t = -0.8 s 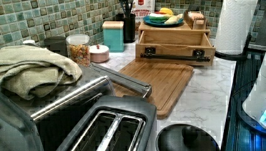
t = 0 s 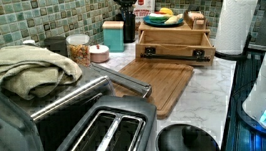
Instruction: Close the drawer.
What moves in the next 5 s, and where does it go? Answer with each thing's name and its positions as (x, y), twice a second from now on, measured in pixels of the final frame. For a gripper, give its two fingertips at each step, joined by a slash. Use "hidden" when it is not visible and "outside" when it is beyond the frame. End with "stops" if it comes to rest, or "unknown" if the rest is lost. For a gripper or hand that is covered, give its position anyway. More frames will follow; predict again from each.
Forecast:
wooden drawer with black handle: (175, 48) (175, 48) (175, 48) (175, 48) (175, 47) (175, 47) (175, 47) (175, 45) (175, 44) (174, 42) (174, 40)
black robot gripper: (129, 37)/(127, 34) (140, 46)/(138, 43) (151, 56)/(150, 52) (162, 66)/(161, 62) (168, 68)/(167, 63) (174, 68)/(173, 63) (177, 66)/(176, 62) (176, 63)/(176, 59) (176, 60)/(175, 56) (174, 57)/(174, 53) (172, 53)/(172, 49)

